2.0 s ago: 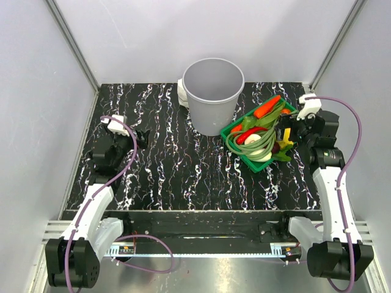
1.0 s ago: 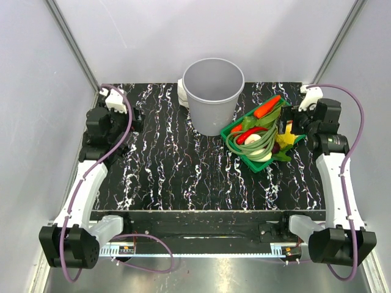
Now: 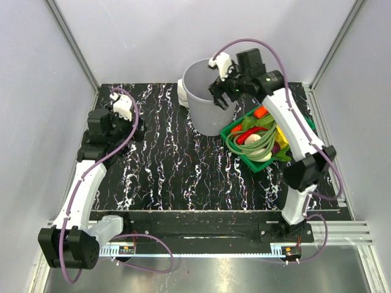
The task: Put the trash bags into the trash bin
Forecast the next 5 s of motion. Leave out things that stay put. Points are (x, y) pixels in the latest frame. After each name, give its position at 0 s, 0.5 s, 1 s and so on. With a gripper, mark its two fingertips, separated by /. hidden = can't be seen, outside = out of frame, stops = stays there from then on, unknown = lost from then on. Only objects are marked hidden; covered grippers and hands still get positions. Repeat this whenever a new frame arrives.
black trash bag roll: (113, 155) (113, 155) (113, 155) (113, 155) (113, 155) (113, 155) (113, 155) (120, 156) (148, 158) (180, 167) (186, 168)
black trash bag: (113, 155) (113, 155) (113, 155) (113, 155) (113, 155) (113, 155) (113, 155) (120, 156) (147, 158) (178, 167) (185, 168)
robot's left gripper: (126, 120)/(146, 127) (125, 122)/(145, 130) (100, 142)/(120, 150) (96, 138)/(113, 147) (112, 128)/(116, 146) (120, 137)/(117, 153) (126, 146)/(124, 152) (132, 154)/(131, 155) (169, 155)/(168, 156) (197, 176)/(196, 177) (210, 164)/(200, 180)
robot's right gripper: (216, 102)/(228, 87) (207, 106)/(217, 90) (209, 112)/(218, 96) (214, 108)/(224, 90) (219, 113)/(229, 94) (224, 126)/(235, 107) (227, 128)/(240, 110) (233, 130)/(246, 112) (240, 137)/(255, 121) (247, 150)/(263, 136) (245, 152)/(260, 139)

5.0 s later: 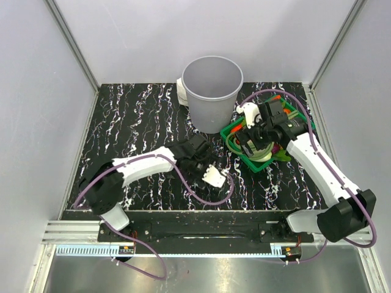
black trash bag roll: (186, 168) (186, 168) (186, 168) (186, 168) (187, 168) (189, 168) (199, 162) (202, 159) (204, 155) (214, 151) (212, 153)
black trash bag: (185, 168) (185, 168) (185, 168) (185, 168) (185, 168) (185, 167) (188, 159) (185, 160) (179, 159) (182, 161) (174, 162)
robot's left gripper: (209, 162)/(200, 179) (165, 145)/(172, 162) (157, 149)/(168, 157) (163, 151)/(174, 157) (171, 155)/(177, 158) (175, 158)/(175, 158) (175, 150)/(175, 150) (168, 150)/(168, 150) (158, 152)/(158, 152) (153, 162)/(153, 162) (140, 161)/(140, 161)
robot's right gripper: (243, 151)/(259, 139) (220, 160)/(232, 148) (196, 175)/(206, 163) (196, 173)/(207, 160) (201, 169)/(212, 155) (204, 169)/(215, 155) (208, 168)/(219, 154) (209, 164)/(220, 151) (205, 159)/(217, 146) (209, 147)/(220, 136) (210, 148)/(220, 137)

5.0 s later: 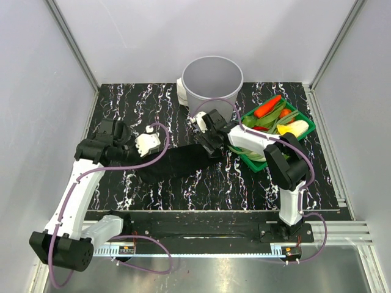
black trash bag roll: (212, 153) (206, 155) (204, 156) (206, 155) (208, 155) (207, 155) (207, 155) (205, 155) stops
black trash bag: (173, 162) (168, 160) (164, 160) (163, 157) (163, 156) (161, 156) (159, 156) (158, 156) (156, 156) (155, 153) (153, 146)
robot's left gripper: (140, 161)/(140, 161) (135, 153)/(135, 153) (133, 150)/(133, 150) (128, 146)/(128, 146) (124, 144)/(124, 144) (122, 144)/(122, 144) (117, 147)/(117, 147) (111, 148)/(111, 148) (107, 143)/(107, 143) (113, 137)/(113, 137) (113, 124)/(113, 124)
robot's right gripper: (210, 148)/(220, 137) (201, 150)/(212, 142) (199, 155)/(209, 147) (206, 157)/(216, 149) (207, 154)/(218, 145) (203, 158)/(212, 150) (207, 154)/(217, 146) (212, 151)/(222, 143) (204, 151)/(215, 143) (196, 157)/(205, 149) (202, 156)/(211, 149)

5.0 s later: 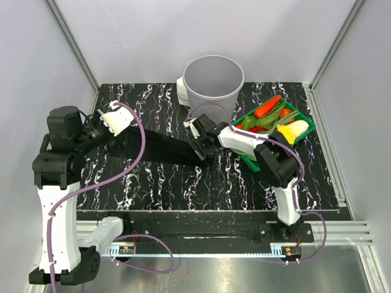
black trash bag roll: (203, 154) (208, 152) (208, 152) (208, 152) (206, 154) (206, 154) (207, 153) (209, 149) (209, 144) stops
black trash bag: (153, 146) (152, 142) (149, 142) (147, 141) (144, 152) (147, 159) (151, 164) (156, 168) (156, 170) (153, 173) (153, 173)
robot's left gripper: (114, 124)/(114, 124) (108, 118)/(108, 118) (106, 118)/(106, 118) (102, 118)/(102, 118) (109, 130)/(109, 130) (108, 134)/(108, 134) (111, 139)/(111, 139) (118, 149)/(118, 149) (125, 145)/(136, 157) (157, 132)/(166, 145) (177, 135)/(186, 144)
robot's right gripper: (202, 157)/(211, 149) (208, 150)/(218, 142) (206, 150)/(216, 142) (207, 152)/(217, 145) (208, 153)/(218, 145) (204, 154)/(214, 147) (207, 153)/(210, 151) (211, 147)/(212, 146) (211, 140)/(212, 139) stops

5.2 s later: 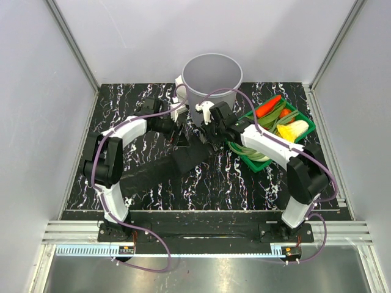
black trash bag roll: (209, 144) (211, 144) (213, 145) (211, 145) (216, 149) (218, 150) (218, 150) (218, 150) (221, 149) (226, 147) (231, 145)
black trash bag: (153, 173) (154, 172) (156, 171) (155, 171) (153, 172) (151, 170) (148, 165) (145, 166) (142, 168) (141, 169) (139, 170)
robot's left gripper: (182, 136)/(190, 145) (190, 141)/(196, 150) (194, 151)/(194, 151) (192, 153)/(192, 153) (189, 158)/(189, 158) (184, 148)/(184, 148) (178, 139)/(178, 139) (170, 140)/(170, 140) (166, 140)/(166, 140) (165, 145)/(165, 145) (163, 145)/(163, 145)
robot's right gripper: (209, 139)/(210, 138) (207, 139)/(209, 138) (213, 144)/(215, 143) (212, 145)/(213, 144) (218, 150)/(219, 149) (214, 153)/(223, 146) (211, 146)/(220, 139) (213, 153)/(221, 146) (217, 153)/(218, 152) (201, 132)/(202, 131) (219, 145)/(220, 144)

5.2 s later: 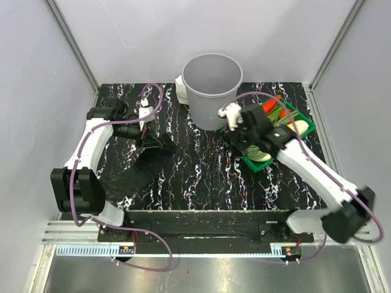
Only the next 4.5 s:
black trash bag roll: (233, 145) (261, 160) (289, 174) (295, 178) stops
black trash bag: (139, 170) (140, 170) (141, 170) (143, 168) (145, 166) (155, 164) (166, 161) (175, 160) (183, 160) (195, 159)
robot's left gripper: (163, 145)/(163, 145) (163, 143)/(163, 143) (164, 143)/(164, 143) (164, 143)/(164, 143) (169, 140)/(169, 140) (188, 139)/(188, 139) (209, 137)/(209, 137) (213, 142)/(213, 142) (186, 124)/(189, 136) (148, 141)/(153, 154)
robot's right gripper: (234, 141)/(235, 140) (282, 161)/(284, 160) (293, 176)/(295, 176) (295, 175)/(297, 174) (295, 165)/(306, 161) (262, 148)/(276, 139) (228, 147)/(239, 135) (222, 137)/(222, 137) (233, 136)/(233, 136) (249, 133)/(249, 133)

